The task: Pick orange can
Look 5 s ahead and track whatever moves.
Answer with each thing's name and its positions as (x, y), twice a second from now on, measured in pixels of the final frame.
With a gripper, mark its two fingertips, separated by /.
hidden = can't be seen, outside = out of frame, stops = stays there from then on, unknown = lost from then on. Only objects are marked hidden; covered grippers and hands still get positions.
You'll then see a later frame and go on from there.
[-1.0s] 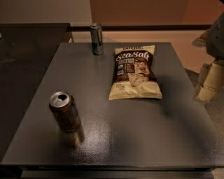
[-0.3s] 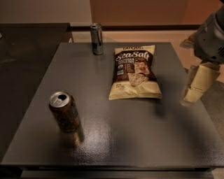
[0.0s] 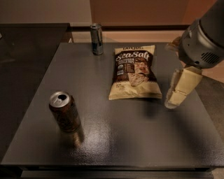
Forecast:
orange can: (65, 112) (65, 112) (65, 112) (65, 112) (65, 112) (65, 112) (65, 111) (65, 110) (65, 110) (67, 103) (72, 89)
robot gripper: (169, 106)/(166, 47) (145, 110)/(142, 51) (121, 117)/(118, 56) (102, 124)/(99, 62) (89, 128)/(86, 68) (76, 132)/(73, 74) (68, 129)/(67, 82) (62, 123)/(63, 91) (61, 120)/(62, 95) (63, 112)/(66, 87) (67, 99)/(71, 74)

